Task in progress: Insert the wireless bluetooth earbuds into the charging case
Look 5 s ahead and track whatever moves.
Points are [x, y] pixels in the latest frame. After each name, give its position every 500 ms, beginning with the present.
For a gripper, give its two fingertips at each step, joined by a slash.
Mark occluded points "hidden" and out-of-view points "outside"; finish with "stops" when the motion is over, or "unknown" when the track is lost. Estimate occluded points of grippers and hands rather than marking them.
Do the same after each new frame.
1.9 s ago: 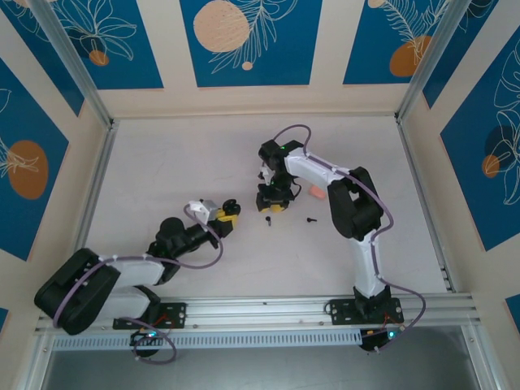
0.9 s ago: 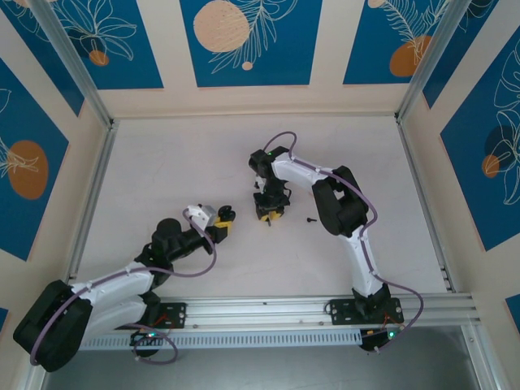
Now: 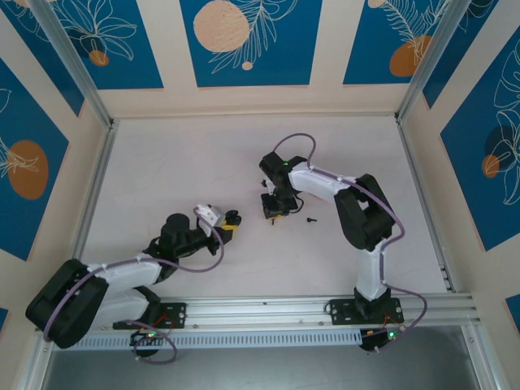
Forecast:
black round charging case: [233, 219] [248, 212] [253, 208] [253, 207] [253, 207] [253, 207] [253, 205] [254, 209] [255, 214] [254, 217] [254, 219]
black earbud: [273, 220] [276, 209] [270, 205] [254, 207] [251, 209] [252, 208] [253, 208] [255, 211] [255, 216] [254, 220] [254, 221]
robot's left gripper: [233, 223]/[235, 226] [248, 216]/[250, 219] [255, 212]/[256, 215] [256, 212]/[257, 215] [256, 212]/[258, 215] [257, 211]/[258, 214] [257, 210]/[258, 213] [257, 213]/[258, 216] [256, 219]/[257, 222] [255, 223]/[256, 227] [254, 224]/[255, 228]
robot's right gripper: [271, 217]/[274, 216] [275, 205]/[278, 204] [267, 199]/[270, 198] [255, 202]/[258, 200] [253, 203]/[255, 201] [253, 206]/[255, 204] [253, 206]/[258, 201] [278, 191]/[284, 188] [305, 211]/[313, 210] [320, 214]/[328, 210] [318, 219]/[330, 213]

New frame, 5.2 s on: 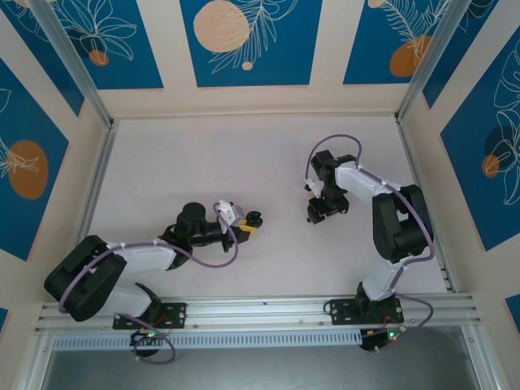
black round charging case: [254, 219] [254, 220] [254, 220] [255, 220] [255, 220] [255, 221] [255, 221] [255, 221] [256, 220] [260, 220] [269, 219]
black earbud: [254, 222] [254, 223] [254, 223] [254, 222] [255, 222] [255, 223] [255, 223] [255, 223] [256, 223] [260, 222] [269, 222]
black earbud: [311, 220] hidden [311, 220] [311, 220] [310, 219] [310, 219] [310, 219] [310, 219] [311, 220] [309, 218] [302, 213]
robot's left gripper: [254, 225]/[255, 228] [254, 225]/[256, 228] [254, 225]/[256, 229] [255, 224]/[256, 227] [255, 224]/[256, 228] [254, 226]/[256, 230] [255, 226]/[256, 229] [255, 225]/[256, 229] [255, 226]/[256, 230] [256, 226]/[258, 229] [268, 224]/[270, 228]
robot's right gripper: [318, 221]/[330, 214] [314, 223]/[327, 216] [310, 223]/[323, 216] [307, 213]/[319, 209] [316, 210]/[330, 213] [315, 220]/[325, 226] [309, 220]/[319, 225] [308, 216]/[315, 220] [309, 218]/[314, 221] [308, 215]/[312, 217] [301, 211]/[305, 212]

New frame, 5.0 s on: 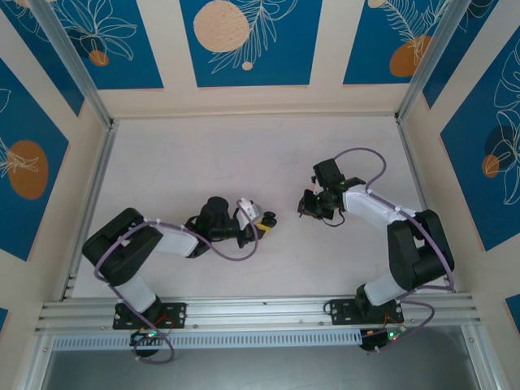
black round charging case: [269, 219] [271, 216] [273, 213] [273, 212] [272, 211] [270, 211] [268, 211] [266, 210] [262, 216] [259, 222] [259, 225]
black earbud: [269, 222] [271, 219] [273, 216] [273, 214] [272, 214] [270, 213] [268, 213] [266, 213] [262, 219] [259, 224] [259, 227]
black earbud: [302, 213] hidden hidden hidden hidden hidden hidden [269, 211] [266, 218] [263, 223] [262, 227]
robot's left gripper: [268, 224]/[269, 228] [273, 220]/[275, 223] [274, 217]/[275, 221] [274, 217]/[275, 220] [274, 215]/[276, 218] [274, 215]/[275, 218] [273, 214]/[275, 217] [267, 215]/[269, 218] [262, 220]/[263, 224] [259, 226]/[260, 231] [258, 230]/[259, 234]
robot's right gripper: [301, 211]/[305, 212] [292, 210]/[296, 211] [284, 207]/[288, 208] [279, 208]/[283, 209] [278, 208]/[282, 209] [274, 207]/[281, 208] [274, 205]/[283, 206] [287, 192]/[297, 191] [295, 197]/[308, 189] [287, 215]/[292, 189] [277, 232]/[273, 204]

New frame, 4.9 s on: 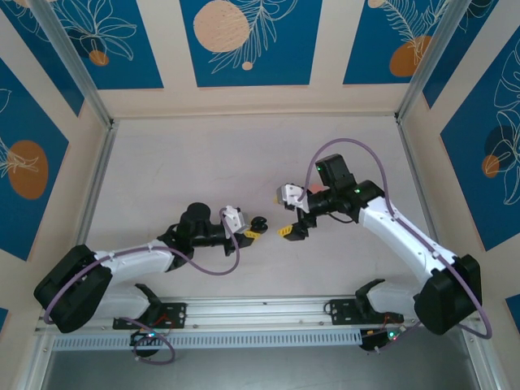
black round charging case: [259, 225] [259, 225] [259, 225] [259, 226] [259, 227] [259, 227] [260, 227] [263, 224] [273, 213] [284, 203] [286, 202]
robot's left gripper: [258, 230]/[259, 234] [258, 230]/[259, 234] [258, 230]/[259, 234] [259, 230]/[260, 234] [259, 230]/[260, 234] [259, 229]/[260, 233] [259, 229]/[260, 233] [259, 228]/[260, 233] [257, 219]/[262, 235] [238, 208]/[255, 232] [233, 211]/[250, 234]
robot's right gripper: [278, 231]/[276, 203] [269, 234]/[263, 210] [268, 239]/[261, 219] [278, 228]/[274, 208] [267, 235]/[262, 215] [271, 238]/[265, 221] [269, 231]/[266, 216] [264, 231]/[262, 223] [268, 225]/[267, 220] [288, 208]/[287, 204] [287, 203]/[287, 200]

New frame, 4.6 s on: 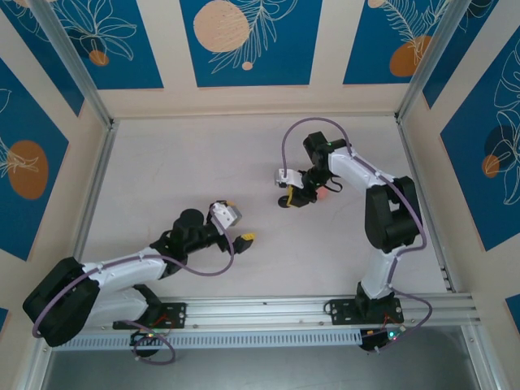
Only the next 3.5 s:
robot's left gripper: [237, 208]/[254, 233] [232, 212]/[250, 234] [232, 210]/[251, 232] [222, 199]/[243, 218] [153, 174]/[184, 177] [152, 193]/[181, 194] [148, 186]/[176, 185] [150, 186]/[178, 186]
robot's right gripper: [289, 204]/[288, 200] [288, 204]/[287, 200] [292, 205]/[291, 198] [292, 194]/[292, 185] [306, 177]/[323, 157] [324, 184]/[349, 177] [318, 182]/[343, 177] [325, 186]/[349, 183]

